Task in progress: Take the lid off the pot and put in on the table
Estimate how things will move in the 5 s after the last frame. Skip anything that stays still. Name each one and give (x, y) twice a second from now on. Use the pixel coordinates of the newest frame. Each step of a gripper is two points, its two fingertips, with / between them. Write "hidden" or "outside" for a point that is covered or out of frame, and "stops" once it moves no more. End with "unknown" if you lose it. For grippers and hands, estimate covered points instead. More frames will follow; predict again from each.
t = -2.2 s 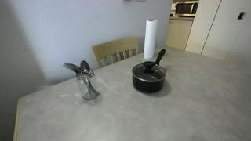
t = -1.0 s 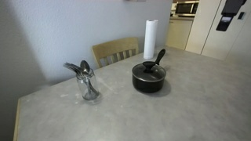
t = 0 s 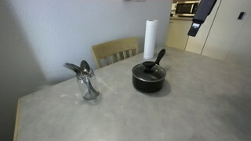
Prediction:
gripper: (195, 27)/(192, 35) (180, 30)/(185, 37) (159, 44)/(168, 51) (152, 50)/(161, 58) (153, 55)/(162, 63) (146, 56)/(155, 63) (144, 62)/(152, 70) (143, 64)/(148, 70) (143, 65)/(146, 68) (147, 66)/(150, 69) (148, 65)/(151, 69)

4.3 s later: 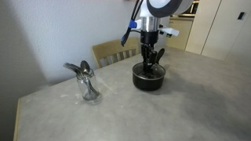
glass lid with black knob: (149, 70) (150, 71) (151, 71) (151, 71) (151, 71) (151, 71) (151, 71) (151, 71) (152, 67) (155, 61) (168, 56)
gripper: (145, 65)/(148, 69) (148, 66)/(151, 69) (150, 60)/(152, 63) (152, 57)/(155, 60) (153, 61)/(159, 68) (151, 65)/(156, 72) (151, 66)/(153, 69) (151, 66)/(153, 69) (151, 61)/(154, 64) (154, 55)/(156, 58) (166, 50)/(168, 53)

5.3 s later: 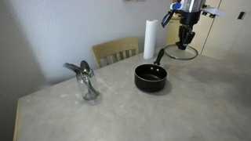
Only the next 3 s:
glass lid with black knob: (181, 52) (185, 57) (188, 63) (191, 68) stops
gripper: (181, 46)/(183, 49) (192, 49)/(195, 51) (192, 57)/(195, 60) (192, 64)/(194, 67) (190, 65)/(193, 68) (189, 62)/(194, 67) (191, 53)/(197, 59)

